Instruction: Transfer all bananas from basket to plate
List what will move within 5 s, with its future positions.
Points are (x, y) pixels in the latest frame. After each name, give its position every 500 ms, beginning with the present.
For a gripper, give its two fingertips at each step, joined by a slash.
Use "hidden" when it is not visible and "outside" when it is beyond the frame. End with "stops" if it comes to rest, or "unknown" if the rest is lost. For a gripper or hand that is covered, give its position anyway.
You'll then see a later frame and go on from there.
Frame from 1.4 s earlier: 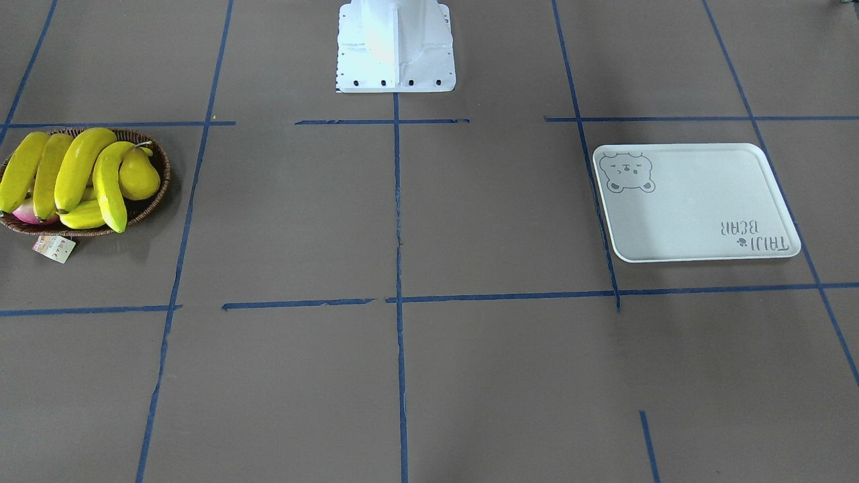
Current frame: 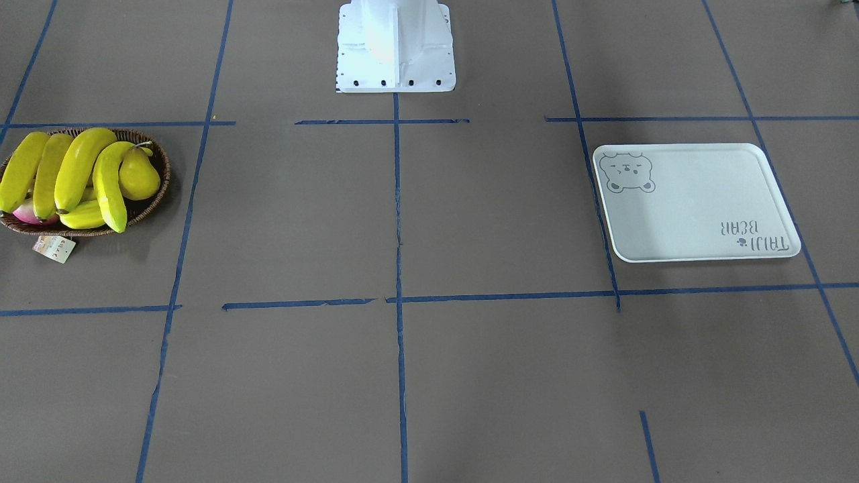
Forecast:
robot's right gripper: outside outside outside outside outside outside outside outside (13, 142)/outside (32, 145)/outside (41, 146)/outside

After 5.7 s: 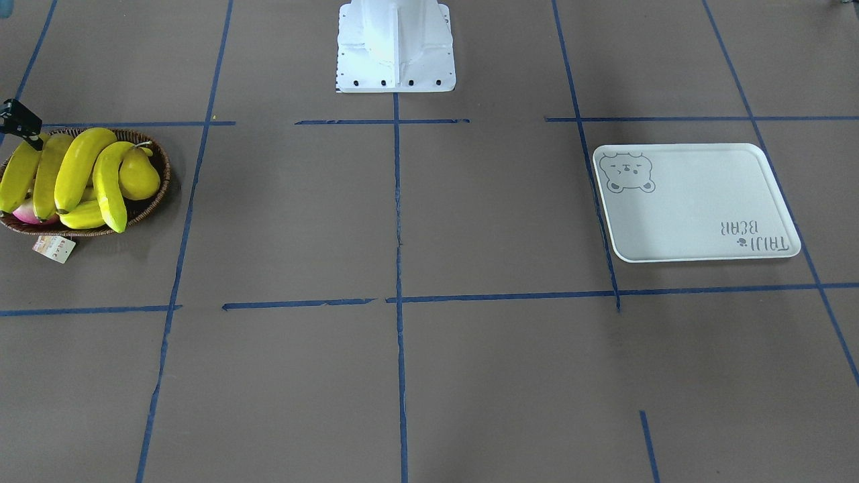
robot's right gripper: (40, 148)/outside (44, 150)/outside (44, 152)/outside (37, 156)/(1, 159) (31, 158)/(8, 160) (30, 159)/(7, 161) (32, 159)/(3, 161) (31, 160)/outside stops

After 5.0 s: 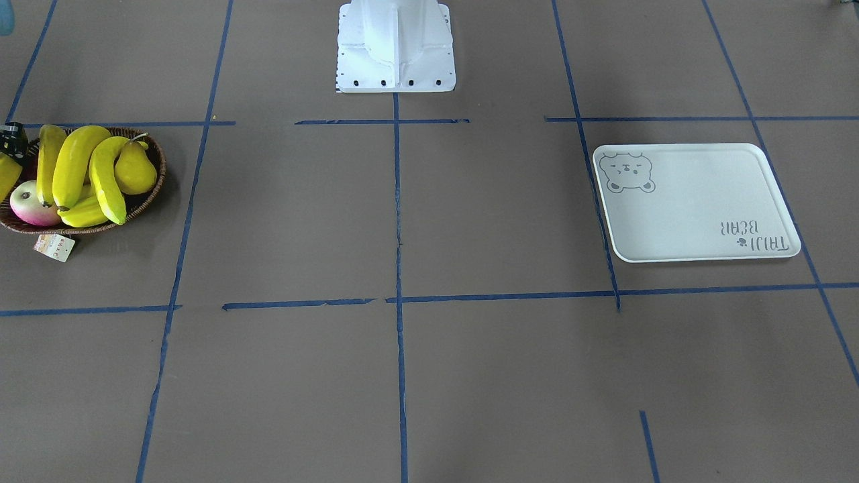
long yellow banana: (5, 174) (4, 158) (3, 142) (29, 138) (84, 145) (145, 146) (226, 127) (307, 108) (357, 94) (370, 84) (382, 74)
robot's left gripper: outside outside outside outside outside/(844, 143) (793, 164)/(759, 155) (716, 187)/(681, 176) (627, 186)/(604, 177) (527, 153)/(507, 147) (454, 119)/(432, 113) (416, 94)/(392, 86)
robot's right gripper: (26, 164)/(3, 165) (12, 162)/outside outside (20, 133)/(0, 139) (79, 122)/(63, 131) (165, 95)/(150, 108) (262, 93)/(249, 107) (333, 67)/(321, 83) (383, 38)/(371, 56) (396, 27)/(385, 46) (398, 21)/(387, 40)

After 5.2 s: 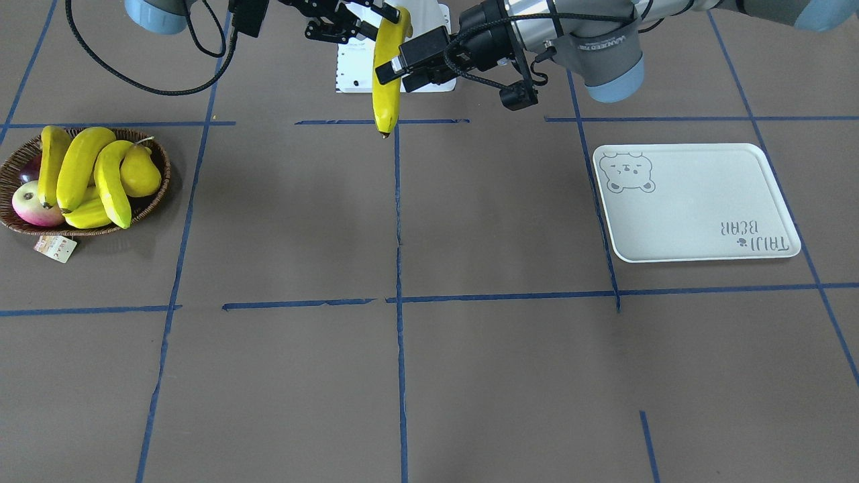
long yellow banana: (387, 71) (388, 71) (391, 71) (397, 71) (485, 130) (620, 175) (684, 188) (712, 188) (739, 188) (748, 192) (748, 194)
robot's left gripper: (404, 87)/(380, 78) (393, 81)/(369, 72) (380, 85)/(370, 82) (386, 89)/(378, 87) (468, 148)/(462, 148) (615, 203)/(606, 203) (712, 201)/(700, 204) (734, 207)/(722, 211) (743, 206)/(731, 211) (753, 207)/(741, 211) (767, 202)/(733, 215)
robot's right gripper: (399, 19)/(388, 38) (400, 17)/(389, 37) (401, 14)/(389, 37) outside/(373, 41) (359, 49)/(328, 88) (297, 129)/(255, 151) (275, 149)/(231, 167) stops

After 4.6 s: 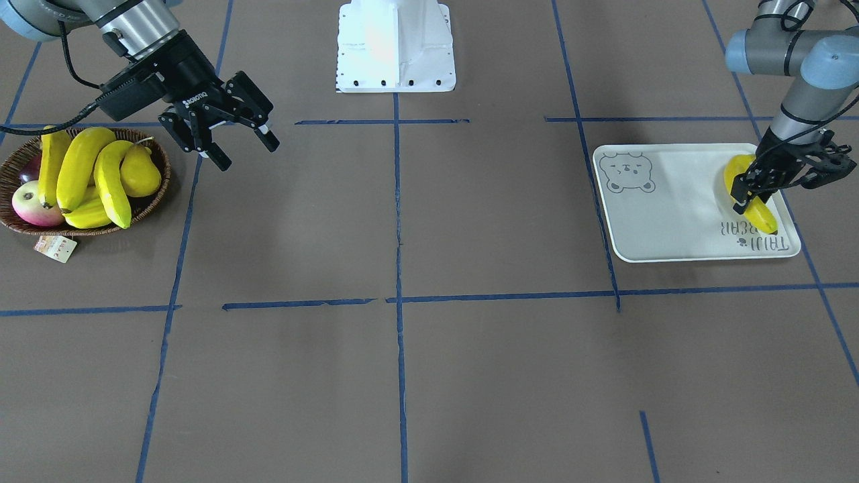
robot's left gripper: (754, 206)/(740, 212) (770, 203)/(735, 216) (786, 197)/(752, 207) (786, 191)/(746, 200) (780, 191)/(740, 199) (774, 191)/(735, 198) (770, 191)/(732, 199) (770, 191)/(731, 198) (769, 190)/(731, 198) (769, 190)/(731, 197) (760, 185)/(723, 191)
robot's right gripper: (275, 150)/(231, 168) (266, 153)/(221, 171) (194, 166)/(143, 177) (110, 142)/(57, 150) (71, 129)/(17, 137) (55, 129)/(3, 140) (63, 133)/(12, 145) (71, 136)/(24, 148) (74, 145)/(30, 156) (64, 151)/(46, 156) (44, 146)/(27, 150)

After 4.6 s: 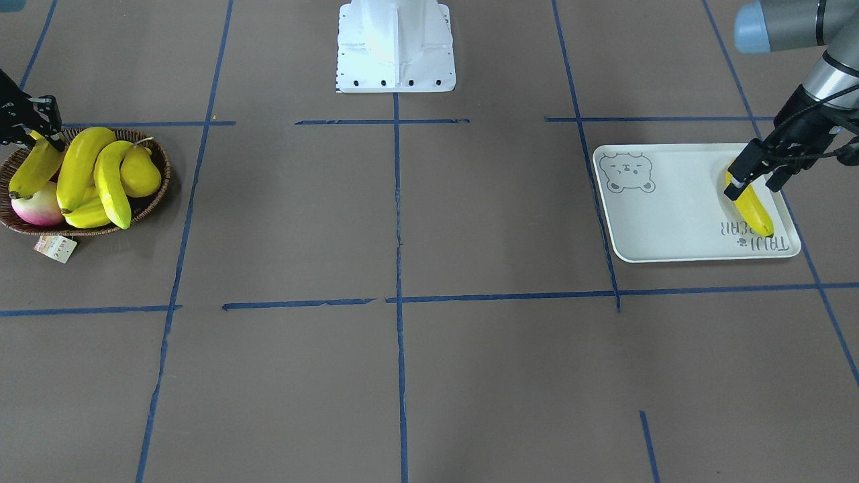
curved yellow banana: (36, 165) (46, 167) (55, 169) (140, 171) (296, 170) (334, 150) (372, 131) (399, 116) (401, 115) (404, 115) (408, 117)
robot's left gripper: (769, 190)/(730, 197) (757, 184)/(720, 190) (721, 189)/(686, 193) (636, 180)/(603, 179) (554, 160)/(517, 156) (508, 151)/(469, 137) (468, 138)/(427, 115) (431, 128)/(389, 101) (417, 137)/(378, 113) (404, 133)/(384, 121) (407, 136)/(389, 124)
robot's right gripper: (63, 150)/(45, 155) (34, 142)/(17, 147) (35, 138)/(20, 147) (171, 144)/(157, 154) (328, 143)/(311, 151) (396, 112)/(379, 121) (414, 96)/(397, 106) (420, 90)/(402, 100) (422, 86)/(405, 97) (422, 86)/(404, 97) (421, 64)/(379, 93)

